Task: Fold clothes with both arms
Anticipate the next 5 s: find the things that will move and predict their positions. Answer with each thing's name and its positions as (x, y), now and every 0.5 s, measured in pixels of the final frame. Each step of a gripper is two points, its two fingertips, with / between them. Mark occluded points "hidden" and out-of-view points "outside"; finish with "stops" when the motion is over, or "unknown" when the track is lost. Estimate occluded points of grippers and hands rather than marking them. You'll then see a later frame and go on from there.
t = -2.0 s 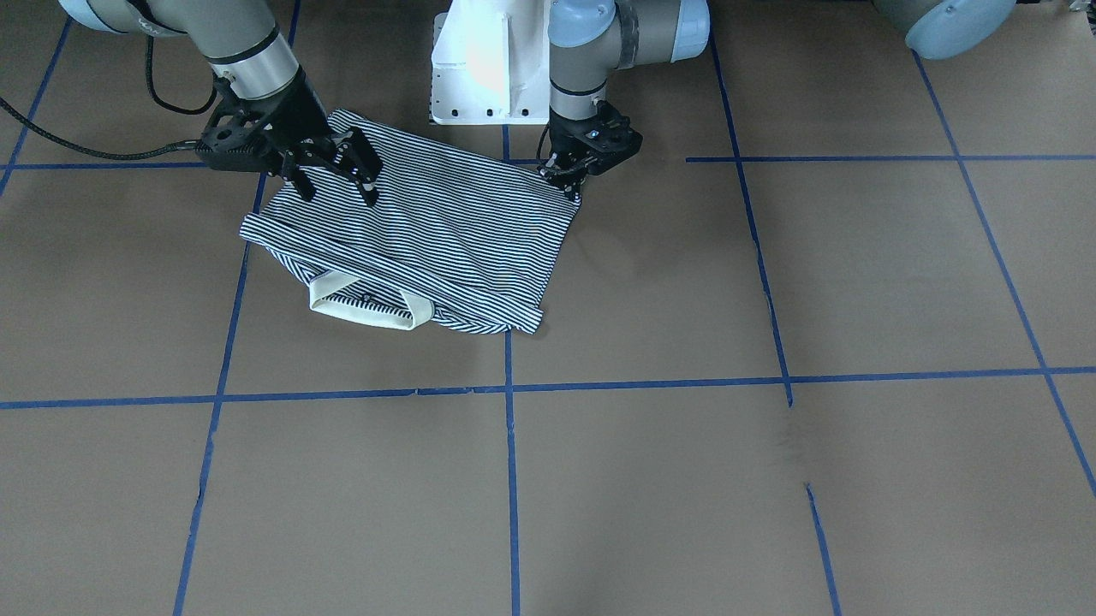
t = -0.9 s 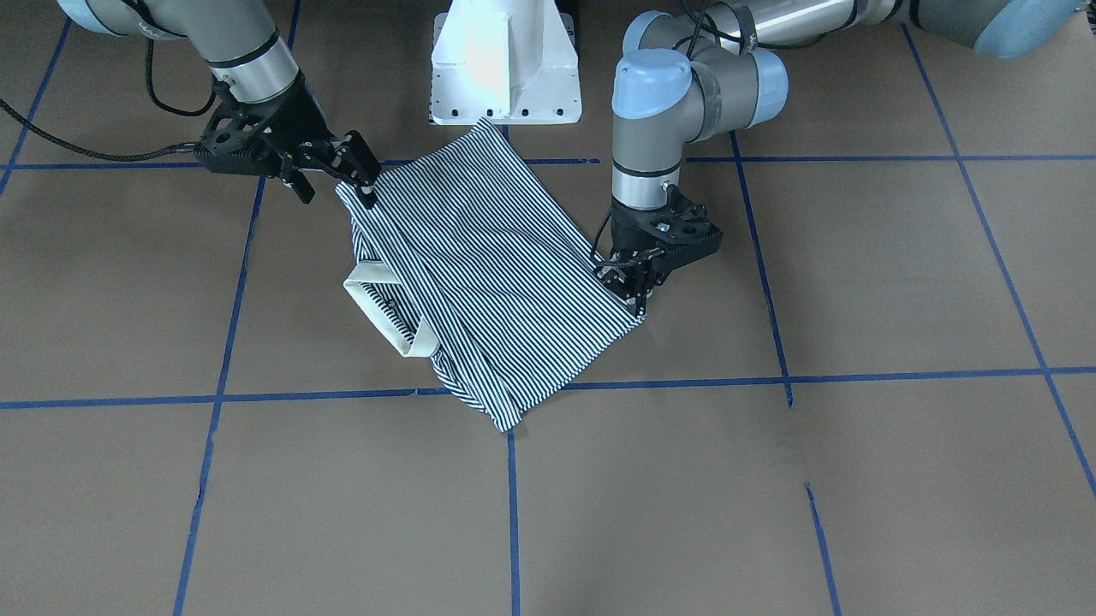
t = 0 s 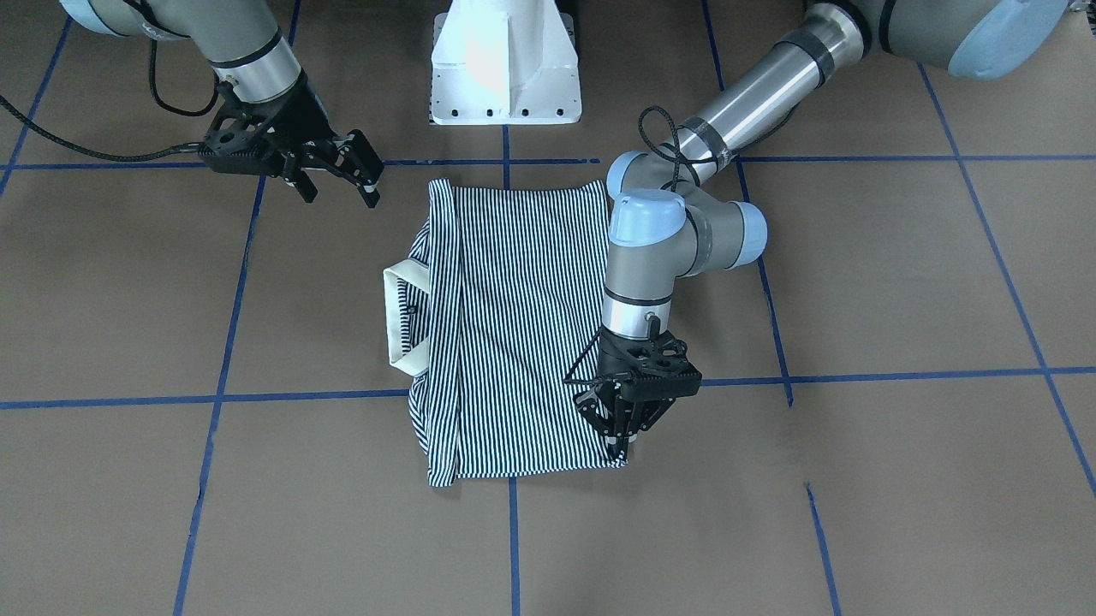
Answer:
robot's left gripper: (617, 458)/(616, 458) (648, 482)/(627, 485) (667, 478)/(603, 485) (702, 427)/(634, 425) (725, 374)/(657, 367) (742, 338)/(676, 330) (738, 335)/(673, 328) (735, 335)/(670, 328) (731, 335)/(666, 329) stops
robot's right gripper: (374, 204)/(316, 200) (378, 202)/(320, 198) (389, 216)/(331, 211) (413, 239)/(353, 235) (453, 238)/(392, 238) (482, 240)/(425, 240) (471, 236)/(415, 238) (467, 236)/(412, 237) (465, 236)/(410, 237) (454, 234)/(399, 235) (431, 234)/(375, 233)

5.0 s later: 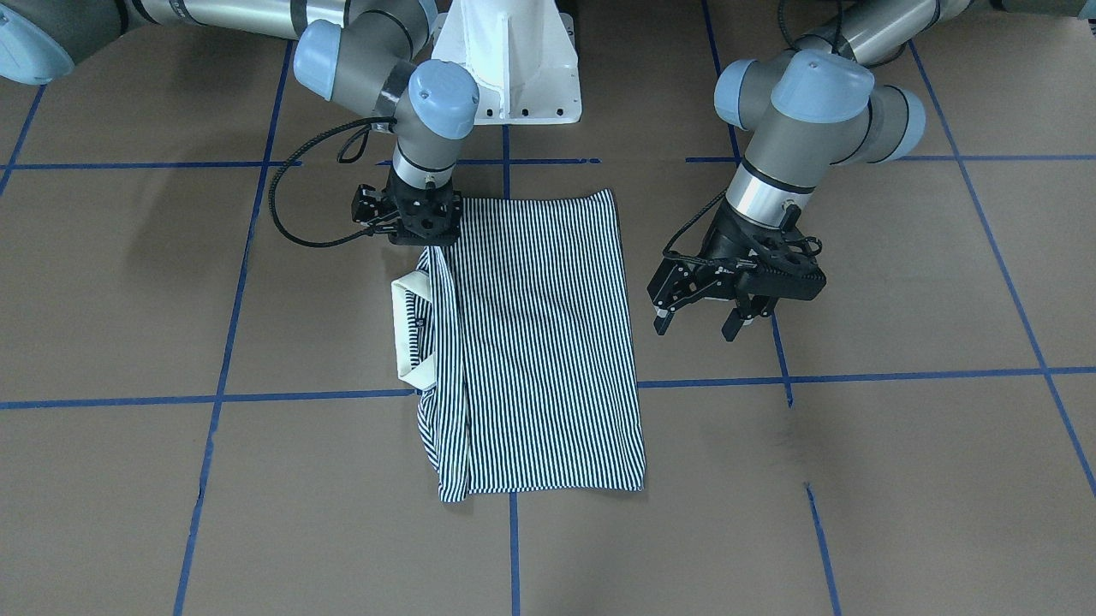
robot's right gripper: (426, 234)/(370, 232) (372, 239)/(311, 238) (429, 260)/(368, 263) (458, 273)/(401, 276) (452, 273)/(396, 276) (444, 269)/(388, 271) (435, 267)/(378, 269) (414, 277)/(356, 278) (350, 285)/(284, 290) (422, 338)/(355, 346) (464, 378)/(400, 388)

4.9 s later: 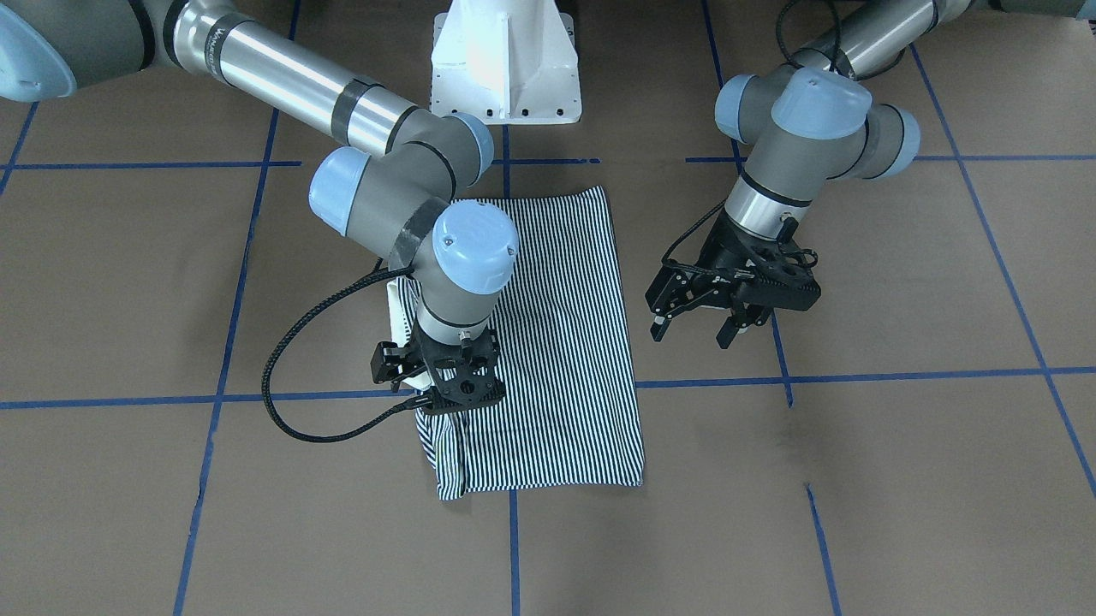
robot's left gripper: (717, 346)/(656, 339) (718, 346)/(657, 339) (717, 346)/(656, 339) (714, 346)/(653, 338) (711, 344)/(649, 337) (673, 292)/(620, 296) (626, 192)/(580, 212) (614, 182)/(573, 207) (616, 192)/(576, 219) (611, 200)/(572, 227) (609, 202)/(572, 227)
robot's right gripper: (461, 377)/(397, 386) (465, 372)/(403, 382) (452, 376)/(391, 386) (398, 405)/(332, 418) (341, 441)/(267, 459) (385, 392)/(313, 405) (394, 335)/(325, 344) (394, 326)/(325, 335) stops

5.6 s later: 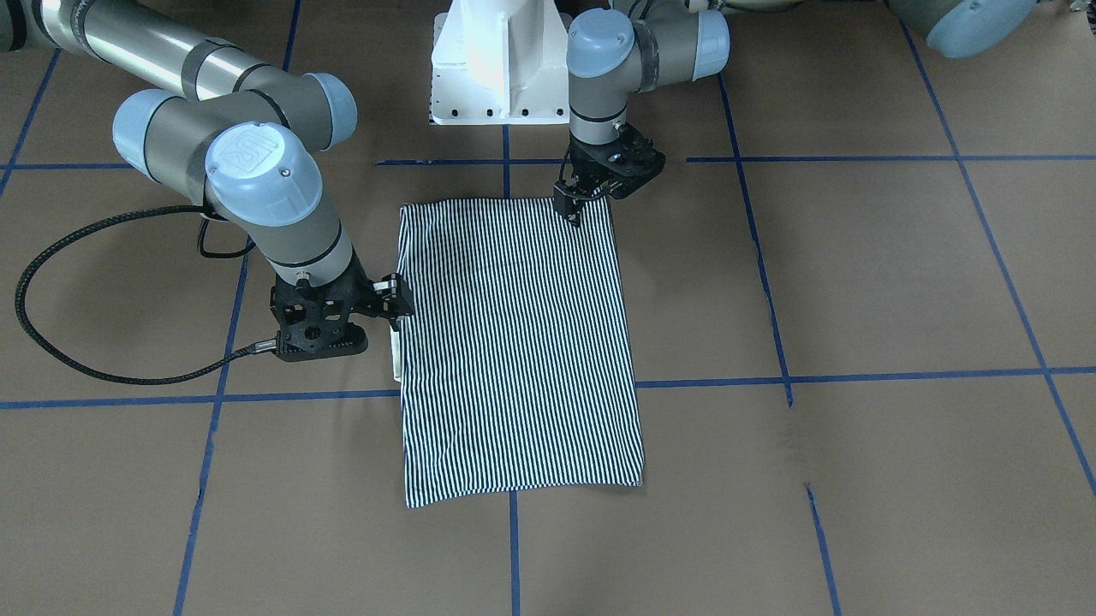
striped shirt with white collar: (515, 347) (517, 344) (519, 342) (520, 339) (522, 337) (522, 335) (522, 334) (522, 334) (522, 334) (521, 330) (519, 324)
robot's left gripper: (611, 199)/(575, 225) (607, 201)/(577, 222) (592, 205)/(581, 212) (589, 204)/(586, 206) (591, 200)/(588, 202) (589, 199)/(586, 201) (585, 198)/(582, 200) stops
robot's right gripper: (395, 326)/(326, 334) (395, 326)/(326, 334) (394, 326)/(325, 334) (394, 326)/(326, 334) (424, 297)/(359, 295) (479, 229)/(429, 208) (484, 215)/(443, 187) (476, 222)/(438, 192) (474, 223)/(438, 194) (464, 216)/(452, 206) (463, 207)/(460, 205)

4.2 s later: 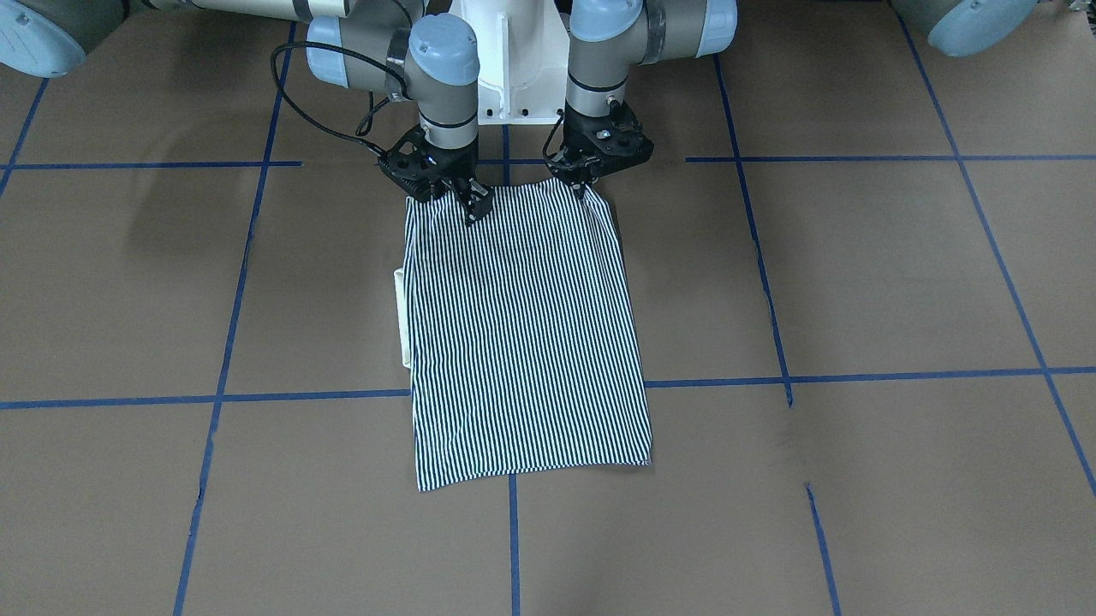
striped shirt with white collar: (522, 334) (520, 328) (518, 322) (517, 319) (518, 321) (519, 323) (520, 333) (522, 351) (523, 366) stops
robot's left gripper: (582, 196)/(579, 197) (581, 195)/(578, 196) (579, 193)/(576, 194) (577, 176)/(573, 177) (577, 174)/(573, 175) (583, 196)/(579, 197) (584, 212)/(581, 213) (595, 266)/(592, 268) (670, 381)/(646, 394) (710, 389)/(657, 417) (707, 379)/(651, 403)
robot's right gripper: (472, 223)/(440, 196) (460, 212)/(457, 209) (464, 205)/(461, 203) (470, 187)/(467, 185) (471, 189)/(469, 188) (463, 235)/(460, 234) (475, 253)/(472, 252) (471, 291)/(468, 290) (476, 417)/(463, 408) (463, 471)/(411, 439) (458, 449)/(393, 426)

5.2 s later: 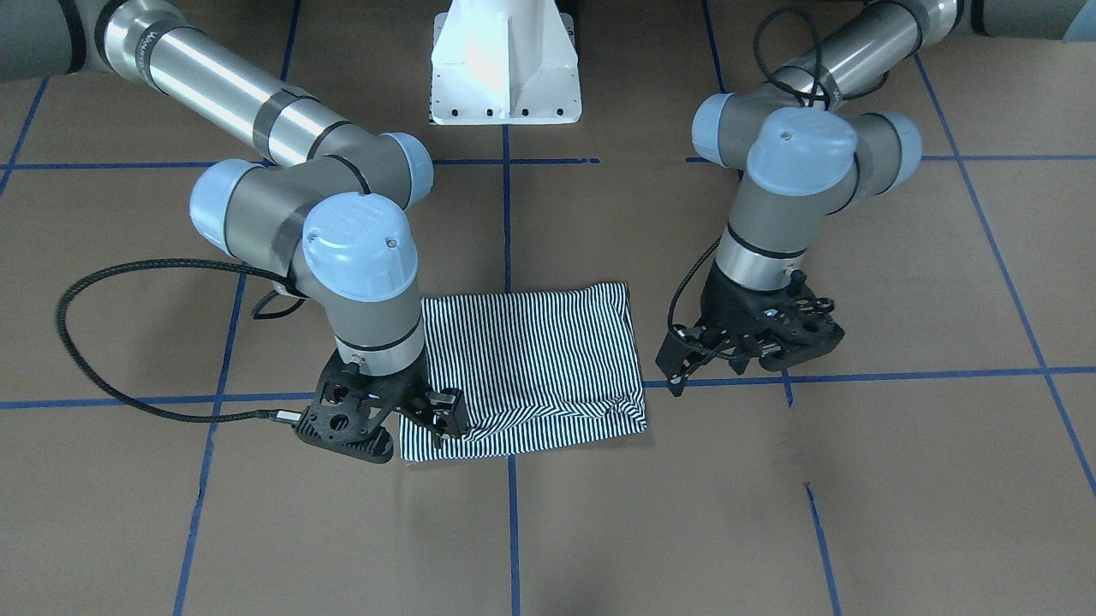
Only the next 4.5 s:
robot's left gripper: (736, 373)/(678, 392) (933, 369)/(862, 375) outside outside outside outside outside outside outside outside
robot's right gripper: (434, 443)/(364, 423) (190, 435)/(101, 431) outside outside outside outside outside outside stops

